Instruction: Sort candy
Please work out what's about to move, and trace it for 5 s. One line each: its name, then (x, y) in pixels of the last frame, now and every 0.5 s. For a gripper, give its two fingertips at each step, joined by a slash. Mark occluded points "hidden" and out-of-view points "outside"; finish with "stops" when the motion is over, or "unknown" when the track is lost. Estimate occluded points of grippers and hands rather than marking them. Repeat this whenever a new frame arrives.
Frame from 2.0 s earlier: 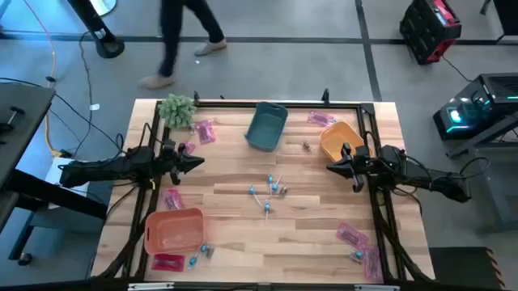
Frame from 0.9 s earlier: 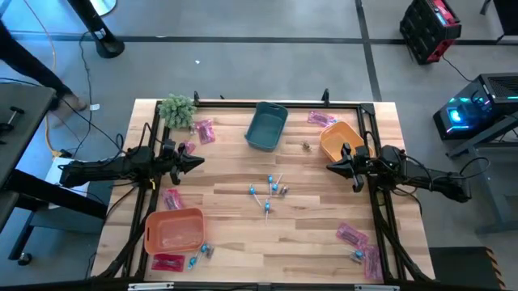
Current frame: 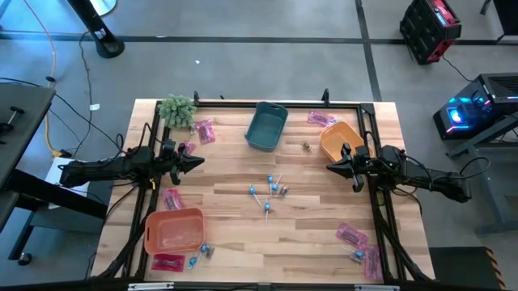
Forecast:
red plastic tray: (174, 231) (174, 231) (174, 231) (174, 231) (174, 231) (174, 231) (189, 219) (219, 188) (223, 184) stops
robot's left gripper: (204, 161)/(204, 161) (204, 161)/(204, 161) (197, 132)/(197, 132) (235, 133)/(235, 133) (208, 193)/(208, 193) (188, 224)/(188, 224) (213, 199)/(213, 199) (244, 144)/(244, 144) (193, 166)/(193, 166) (172, 191)/(174, 197) (177, 189)/(179, 201)
robot's right gripper: (327, 167)/(327, 167) (327, 167)/(327, 167) (327, 167)/(327, 167) (352, 122)/(352, 122) (327, 135)/(327, 135) (298, 138)/(298, 138) (298, 137)/(298, 137) (298, 135)/(298, 135) stops

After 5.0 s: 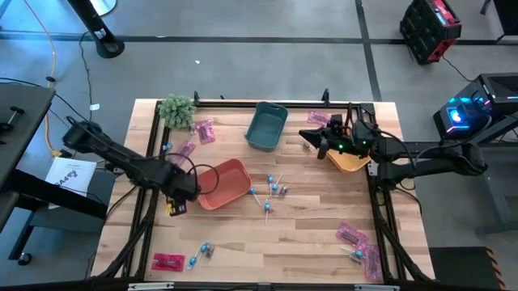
pink candy packet: hidden hidden hidden hidden (202, 210) (202, 212) (202, 212) (202, 211) (203, 215) (205, 220) (206, 221)
robot's left gripper: (177, 189)/(180, 201) (172, 191)/(177, 202) (176, 200)/(178, 203) (182, 203)/(182, 203) (194, 198)/(194, 198) (188, 205)/(189, 210) (186, 199)/(192, 207) (187, 201)/(193, 207) (192, 211)/(192, 211) (192, 214)/(192, 214) (208, 197)/(208, 197)

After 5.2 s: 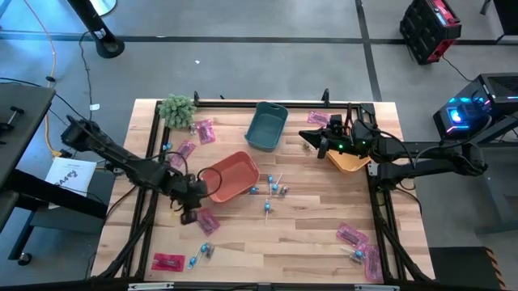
pink candy packet: (206, 221) (206, 221) (207, 221) (207, 221) hidden hidden hidden (231, 184) stops
dark pink candy packet: (168, 262) (168, 262) (168, 262) (168, 262) (168, 262) (168, 262) (168, 262) (169, 262) (170, 263) hidden (210, 171)
robot's left gripper: (200, 208)/(200, 208) (199, 223)/(197, 229) (205, 216)/(199, 227) (196, 218)/(196, 219) (211, 181)/(211, 182) (221, 176)/(222, 185) (185, 232)/(183, 243) (169, 258)/(167, 269) (172, 249)/(172, 258) (195, 201)/(195, 202) (217, 157)/(218, 160)

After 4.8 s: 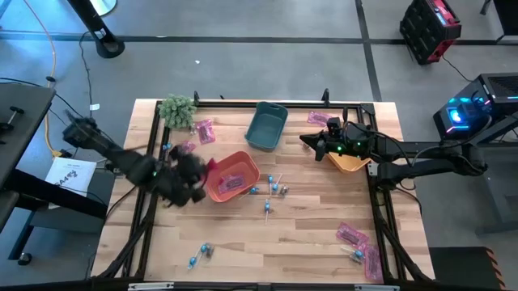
dark pink candy packet: (206, 171) (217, 172) (227, 174) (237, 176) stops
pink candy packet: (183, 153) (183, 153) (183, 153) (183, 153) (185, 154) (200, 138) (221, 167) (226, 178) stops
robot's left gripper: (208, 167)/(209, 167) (222, 158)/(225, 166) (194, 150)/(202, 155) (181, 148)/(189, 152) (184, 152)/(189, 156) (198, 140)/(199, 140) (225, 162)/(226, 165) (215, 132)/(224, 140) (202, 130)/(213, 129) (200, 135)/(211, 132) (211, 137)/(213, 137)

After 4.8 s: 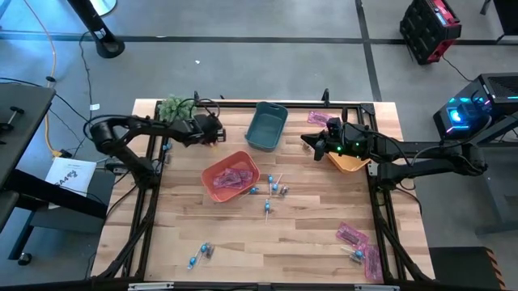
pink candy packet: hidden (217, 120) (236, 175) (233, 185) (232, 189) stops
pink candy packet: (321, 119) (321, 119) (321, 119) (321, 119) (321, 119) (322, 119) (323, 122) (298, 136) (257, 159) (232, 174) (230, 177)
robot's left gripper: (209, 138)/(211, 137) (217, 123)/(217, 123) (230, 171)/(231, 174) (232, 172)/(235, 184) (230, 164)/(234, 174) (229, 162)/(235, 172) (229, 154)/(232, 163) (192, 111)/(191, 120) (198, 114)/(199, 124) (199, 117)/(200, 127) (200, 118)/(202, 127)
robot's right gripper: (301, 137)/(301, 137) (300, 133)/(300, 133) (300, 127)/(300, 127) (303, 106)/(307, 104) (309, 107)/(318, 104) (315, 124)/(323, 119) (319, 128)/(321, 127) (303, 115)/(303, 115) (250, 165)/(250, 165) (239, 179)/(243, 172) (313, 217)/(317, 207)

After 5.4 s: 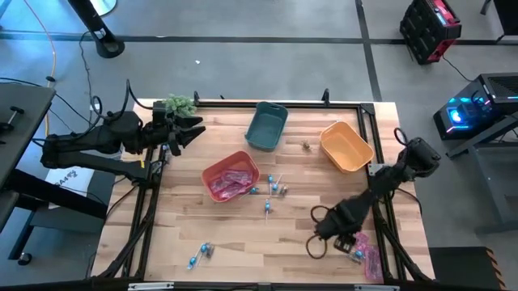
pink candy packet: (352, 235) (344, 227) (331, 216) (261, 175) (237, 180) stops
pink candy packet: (372, 262) (372, 262) (372, 262) (372, 262) (372, 262) (372, 262) (372, 262) (372, 262) (373, 263) (370, 258) (363, 248)
small grey wrapped candy: (355, 259) (355, 259) (355, 259) (355, 259) (355, 259) (355, 259) (355, 259) hidden hidden hidden (330, 277)
robot's right gripper: (353, 241)/(357, 230) (353, 241)/(359, 233) (330, 217)/(331, 217) (250, 167)/(250, 166) (239, 170)/(241, 162) (312, 211)/(314, 200) (359, 251)/(367, 243) (367, 262)/(376, 253) (364, 258)/(370, 249) (362, 260)/(365, 250) (353, 246)/(355, 235)

